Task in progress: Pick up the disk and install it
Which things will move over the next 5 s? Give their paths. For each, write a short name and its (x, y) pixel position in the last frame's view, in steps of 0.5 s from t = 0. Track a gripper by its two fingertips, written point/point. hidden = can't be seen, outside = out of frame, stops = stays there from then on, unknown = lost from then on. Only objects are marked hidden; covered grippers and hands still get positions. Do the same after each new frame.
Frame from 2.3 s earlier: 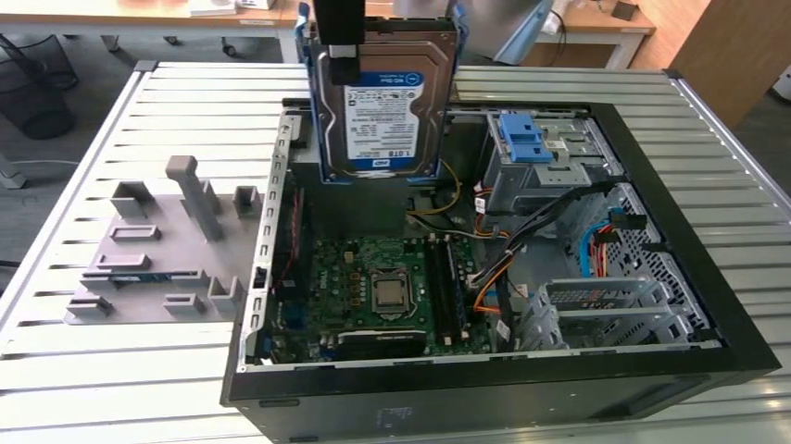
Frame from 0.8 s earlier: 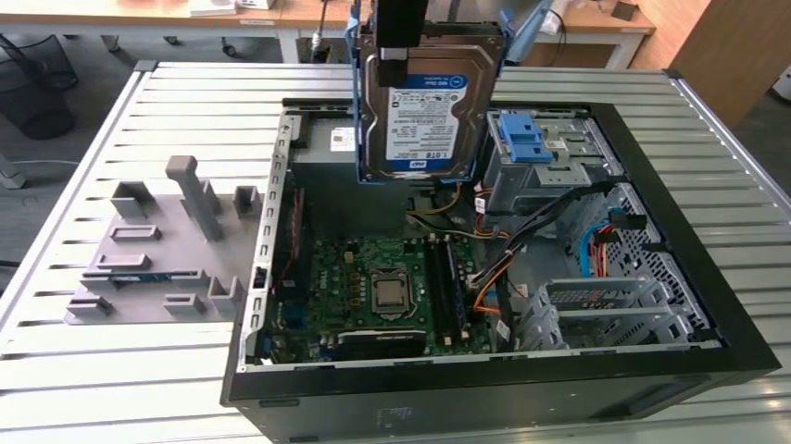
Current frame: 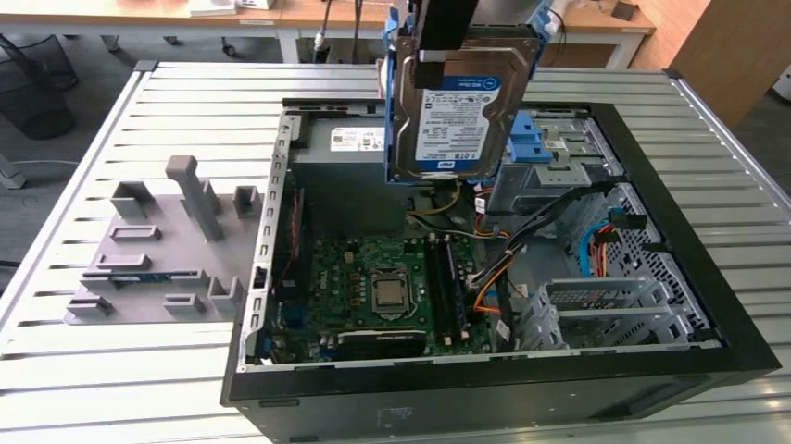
hard disk in blue caddy: (459, 101) (466, 102) (467, 102) (467, 103) (468, 105) (468, 106) (469, 107) (470, 110) (474, 121) (479, 130) (487, 135)
gripper: (422, 65)/(426, 85) (430, 65)/(434, 85) (430, 65)/(434, 85) (430, 65)/(435, 85) (430, 66)/(435, 86) (431, 67)/(435, 87) (431, 69)/(435, 89) (431, 71)/(436, 91) (433, 80)/(438, 102) (436, 95)/(441, 118) (439, 102)/(445, 126)

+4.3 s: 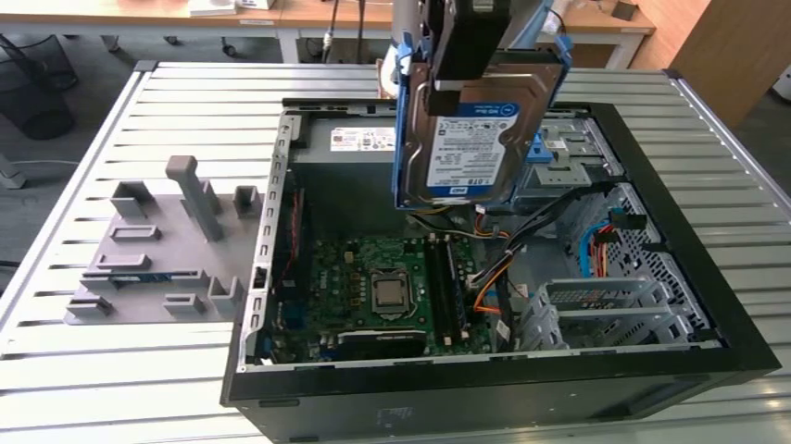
hard disk in blue caddy: (476, 128) (484, 133) (492, 137) (500, 142) (507, 146) (508, 148) (508, 149) (509, 151) (510, 155) (513, 161) (517, 169)
gripper: (435, 89)/(440, 112) (438, 101)/(443, 125) (447, 103)/(453, 127) (464, 103)/(470, 127) (467, 105)/(473, 129) (467, 106)/(474, 131) (467, 107)/(474, 132) (467, 109)/(474, 133) (468, 113)/(476, 138) (471, 122)/(479, 148) (475, 132)/(483, 159)

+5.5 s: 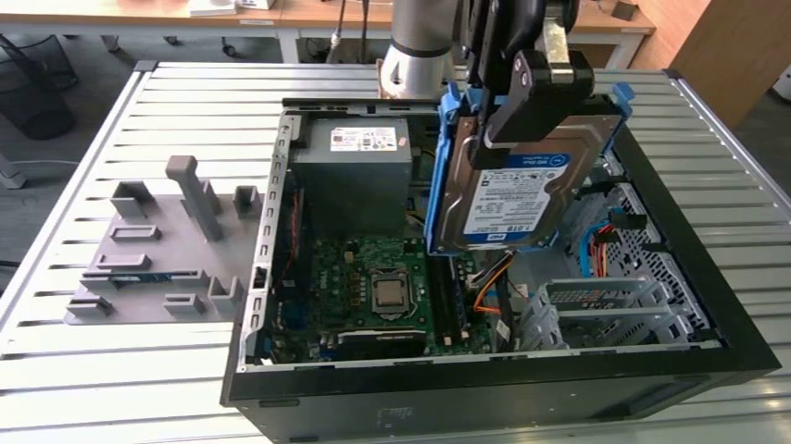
hard disk in blue caddy: (520, 176) (533, 183) (543, 189) (550, 193) (557, 196) (564, 200) (569, 208) (580, 213) (598, 218) (605, 222) (616, 225)
gripper: (478, 135)/(486, 163) (495, 141)/(504, 168) (498, 150)/(507, 179) (506, 155)/(516, 184) (522, 157)/(532, 186) (524, 162)/(535, 192) (527, 172)/(538, 202) (539, 178)/(551, 208) (558, 181)/(571, 212) (566, 186)/(579, 217) (577, 188)/(591, 218)

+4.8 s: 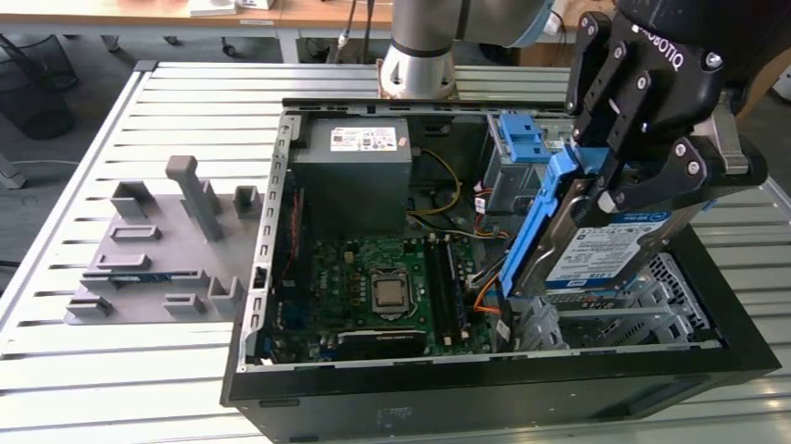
hard disk in blue caddy: (613, 224) (619, 225) (624, 226) (628, 227) (638, 228) (647, 230) (655, 231) (660, 232) stops
gripper: (573, 187)/(587, 218) (581, 188)/(596, 219) (587, 189)/(601, 220) (592, 190)/(606, 221) (601, 192)/(615, 222) (611, 193)/(626, 223) (620, 194)/(635, 224) (627, 195)/(644, 225) (633, 197)/(649, 226) stops

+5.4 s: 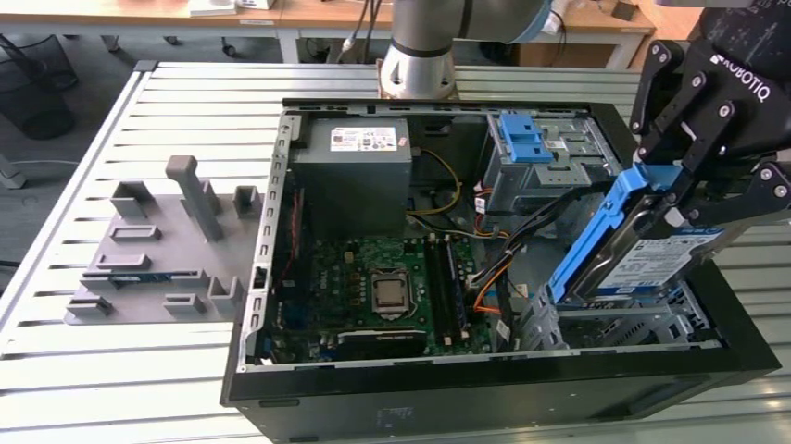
hard disk in blue caddy: (666, 237) (665, 239) (663, 241) (661, 243) (660, 244) (659, 247) (656, 249) (654, 251) (652, 253) (650, 257) (648, 260)
gripper: (634, 200)/(650, 230) (632, 203)/(648, 233) (631, 205)/(647, 234) (629, 206)/(645, 236) (628, 208)/(644, 237) (626, 210)/(642, 239) (624, 212)/(640, 241) (622, 215)/(637, 245) (620, 218)/(635, 247) (618, 221)/(633, 250) (616, 224)/(630, 253)

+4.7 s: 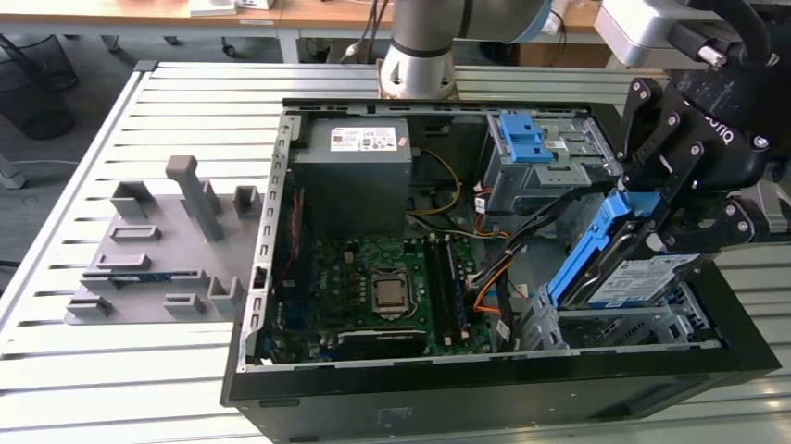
hard disk in blue caddy: (649, 258) (647, 261) (643, 264) (641, 268) (639, 272) (636, 275) (632, 278) (630, 281) (628, 284) (625, 288) (623, 290)
gripper: (617, 222)/(632, 251) (615, 226)/(629, 255) (613, 229)/(626, 258) (610, 233)/(623, 262) (607, 237)/(621, 265) (605, 240)/(618, 268) (603, 243)/(616, 271) (601, 247)/(613, 274) (598, 249)/(611, 277) (596, 253)/(608, 280) (593, 257)/(605, 284)

